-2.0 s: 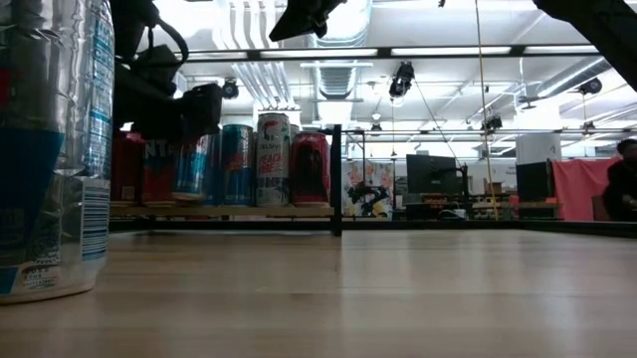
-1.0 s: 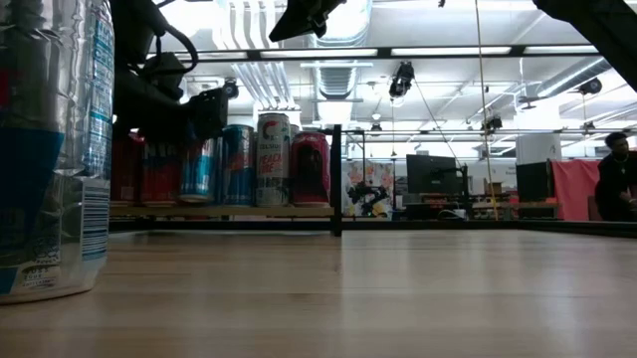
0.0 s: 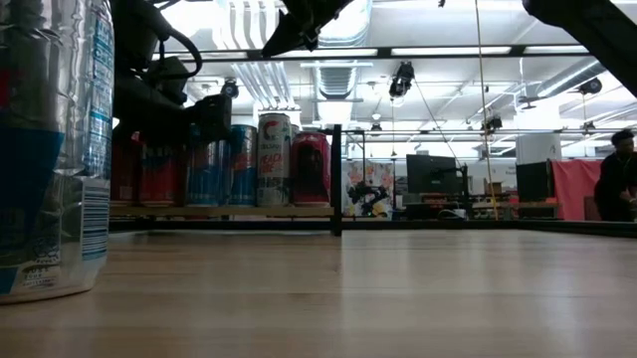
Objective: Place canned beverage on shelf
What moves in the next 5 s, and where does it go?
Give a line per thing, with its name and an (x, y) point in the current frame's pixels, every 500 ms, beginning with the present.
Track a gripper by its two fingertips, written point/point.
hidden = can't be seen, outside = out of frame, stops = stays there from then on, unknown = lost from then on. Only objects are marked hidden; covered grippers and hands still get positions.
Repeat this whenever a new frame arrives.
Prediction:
robot's left gripper: (197, 138)/(222, 135) (197, 136)/(222, 133) (196, 125)/(222, 121) (197, 108)/(222, 102) (219, 34)/(235, 32) (189, 82)/(189, 82) (194, 131)/(194, 131) (197, 140)/(197, 140) stops
robot's right gripper: (263, 55)/(263, 55) (261, 59)/(261, 59) (261, 59)/(261, 59) (263, 56)/(263, 56) (293, 20)/(293, 20) (331, 16)/(331, 16) (330, 27)/(330, 27) (331, 34)/(331, 34) (328, 33)/(328, 33) (308, 46)/(308, 46) (310, 64)/(310, 64)

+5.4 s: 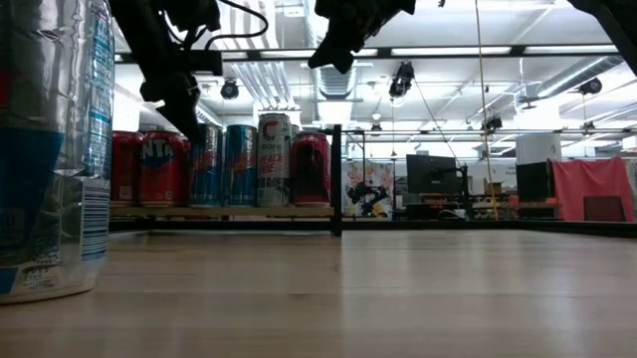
robot's left gripper: (198, 143)/(198, 143) (201, 144)/(201, 144) (209, 141)/(209, 141) (225, 98)/(225, 98) (222, 127)/(222, 127) (227, 137)/(227, 137) (225, 138)/(225, 138) (220, 135)/(220, 135) (229, 140)/(229, 140) (233, 142)/(233, 142) (231, 134)/(231, 134)
robot's right gripper: (310, 64)/(310, 64) (310, 64)/(310, 64) (310, 64)/(310, 64) (311, 65)/(311, 65) (317, 70)/(317, 70) stops

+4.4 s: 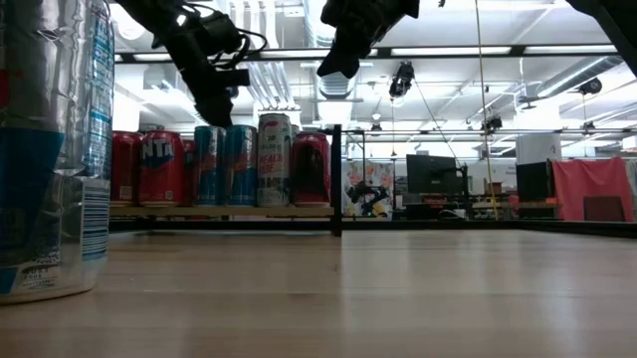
robot's left gripper: (232, 142)/(232, 142) (233, 140)/(233, 140) (219, 102)/(219, 102) (206, 123)/(206, 123) (214, 132)/(214, 132) (220, 131)/(220, 131) (225, 129)/(225, 129) (213, 122)/(213, 122) (212, 132)/(212, 132) (211, 132)/(211, 132) (218, 130)/(218, 130)

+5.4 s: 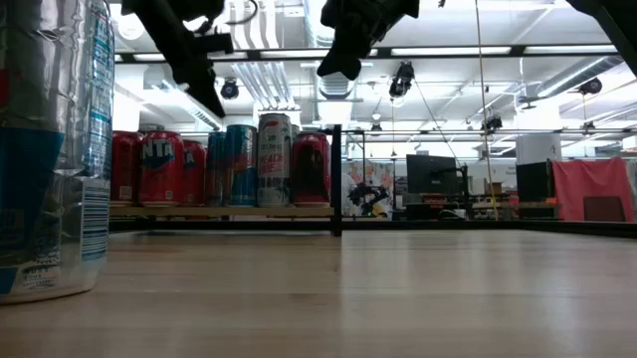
blue and silver Red Bull can: (44, 143) (44, 143) (44, 143) (44, 143) (44, 143) (44, 143) (44, 143) (44, 143) (47, 139) (56, 127) (171, 52)
robot's left gripper: (221, 116)/(221, 116) (218, 41)/(218, 41) outside outside outside outside outside (82, 12)/outside (90, 69)/(43, 28) (101, 54)/(69, 41) outside
robot's right gripper: (319, 72)/(319, 72) (303, 47)/(303, 47) outside (254, 18)/(254, 18) (202, 71)/(202, 72) (199, 97)/(199, 97) (199, 98)/(199, 98) (203, 102)/(203, 102) (203, 103)/(203, 103) (229, 85)/(229, 85) (300, 35)/(300, 36)

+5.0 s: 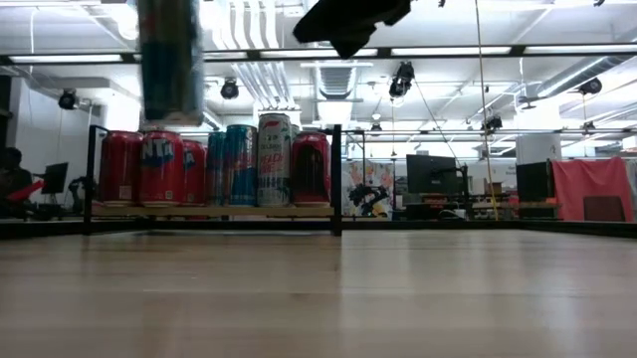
blue and silver Red Bull can: (171, 52) (189, 94) (201, 126) (202, 144) (201, 152) (202, 154) (204, 156) (204, 159) stops
robot's left gripper: outside (203, 53)/(197, 54) (202, 96)/(205, 98) (204, 114)/(209, 117) (201, 117)/(208, 122) (200, 122)/(209, 127) (202, 123)/(213, 127) (202, 126)/(213, 130) (204, 128)/(216, 133) (203, 128)/(216, 134) (200, 131)/(214, 138)
robot's right gripper: (300, 35)/(300, 36) (307, 43)/(307, 43) (303, 69)/(303, 69) stops

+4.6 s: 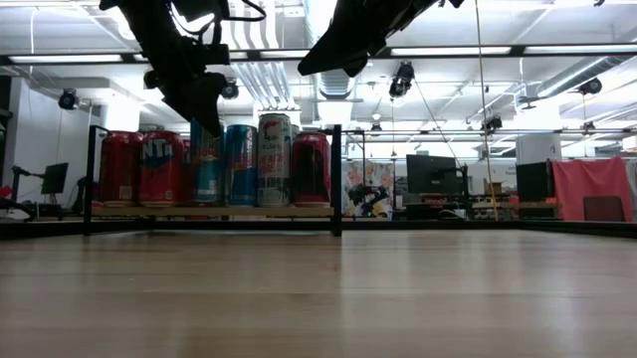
robot's left gripper: (203, 128)/(216, 134) (200, 131)/(214, 138) (202, 130)/(216, 137) (203, 129)/(218, 135) (203, 128)/(219, 135) (203, 124)/(219, 132) (200, 93)/(212, 95) (182, 129)/(182, 129) (194, 134)/(194, 134) (202, 131)/(202, 131) (223, 73)/(223, 73)

